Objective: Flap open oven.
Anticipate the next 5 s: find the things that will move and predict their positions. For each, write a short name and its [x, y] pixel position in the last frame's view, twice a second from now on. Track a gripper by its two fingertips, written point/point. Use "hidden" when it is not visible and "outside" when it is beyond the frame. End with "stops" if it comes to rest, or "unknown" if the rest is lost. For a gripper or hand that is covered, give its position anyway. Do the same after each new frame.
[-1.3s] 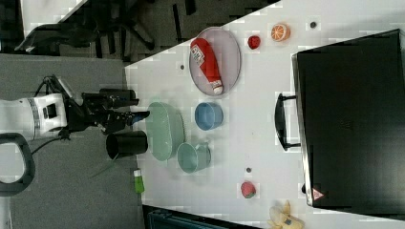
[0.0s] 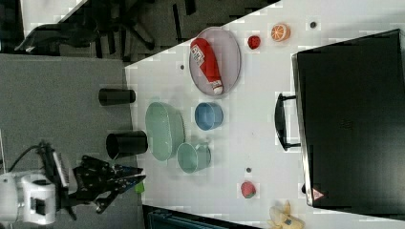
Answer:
oven door with black handle: [297, 122] [297, 122] [297, 122] [297, 122] [297, 122] [297, 122] [297, 122] [294, 121] [287, 120] stops
black robot gripper: [146, 176]/[142, 170] [187, 166]/[183, 160] [229, 155]/[224, 150] [262, 141]/[257, 139] [286, 130]/[282, 129] [297, 126]/[294, 126] [299, 126]/[296, 126] [291, 126]/[288, 126] [279, 126]/[277, 126] [273, 126]/[270, 125] [247, 121]/[244, 120]

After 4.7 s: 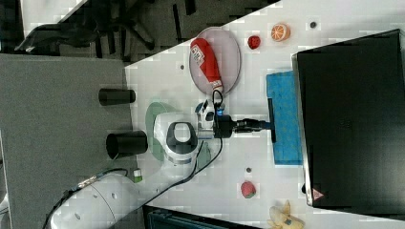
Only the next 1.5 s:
black robot gripper: [274, 126]/[271, 125] [225, 118]/[222, 115] [177, 119]/[174, 114] [143, 142]/[140, 134]

